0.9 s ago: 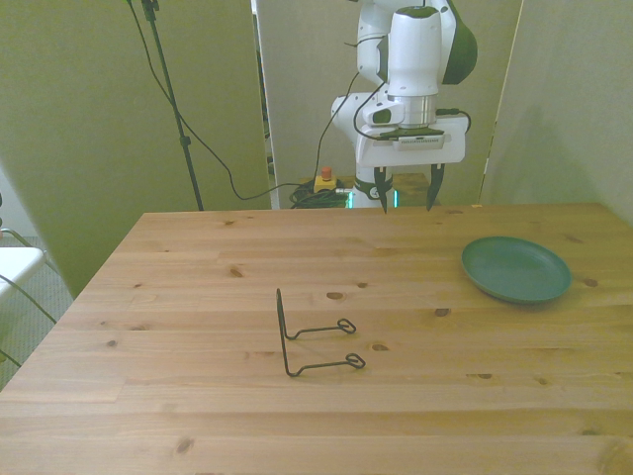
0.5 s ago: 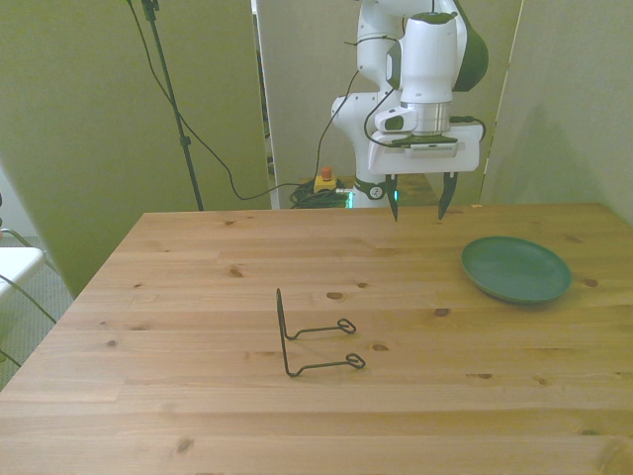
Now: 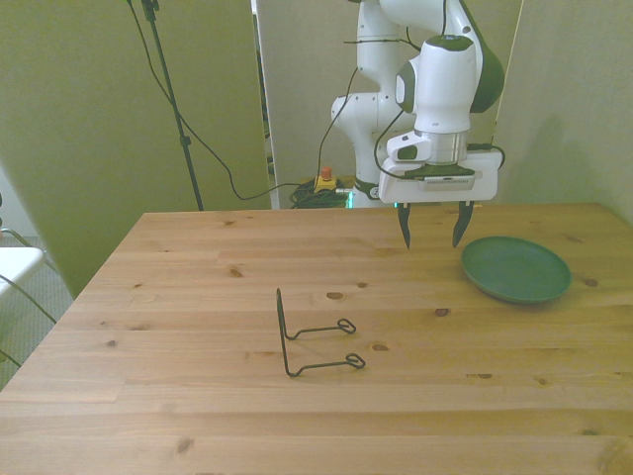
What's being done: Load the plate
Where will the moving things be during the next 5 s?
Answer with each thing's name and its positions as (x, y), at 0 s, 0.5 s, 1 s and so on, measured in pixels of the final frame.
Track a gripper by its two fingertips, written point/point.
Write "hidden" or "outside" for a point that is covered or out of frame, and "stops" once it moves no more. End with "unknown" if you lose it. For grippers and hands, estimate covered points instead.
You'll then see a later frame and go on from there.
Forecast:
green plate: (516, 270) (516, 270) (516, 270) (516, 270) (516, 270) (516, 270) (515, 269) (502, 258) (456, 224) (391, 211) (335, 215)
robot gripper: (408, 248)/(454, 247) (420, 262)/(466, 259) (430, 270)/(476, 265) (439, 277)/(485, 270) (450, 279)/(484, 273) (459, 278)/(476, 275) (463, 274)/(470, 272) (452, 252)/(457, 249) (410, 208)/(415, 205) (345, 182)/(350, 179) (290, 178)/(296, 175)

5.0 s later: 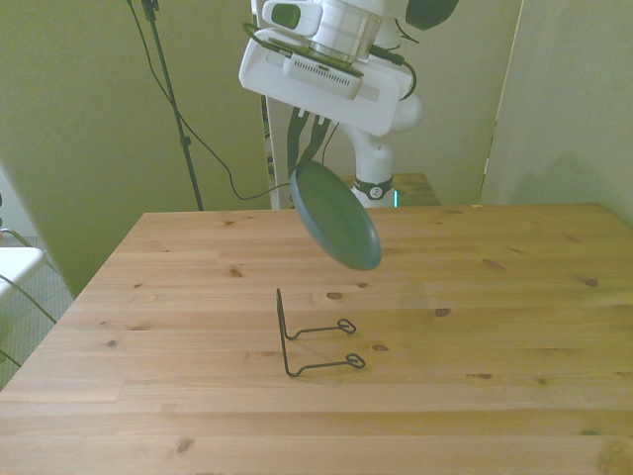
green plate: (335, 215) (332, 233) (329, 250) (297, 257) (314, 281) (316, 293) (309, 302) (304, 302) (298, 303) (297, 309) (298, 312)
robot gripper: (290, 178)/(296, 175) (290, 190)/(297, 187) (290, 201)/(299, 198) (261, 206)/(272, 204) (280, 231)/(291, 229) (282, 243)/(293, 242) (276, 252)/(287, 251) (271, 252)/(283, 252) (264, 252)/(276, 252) (261, 250)/(274, 256) (271, 236)/(296, 252)

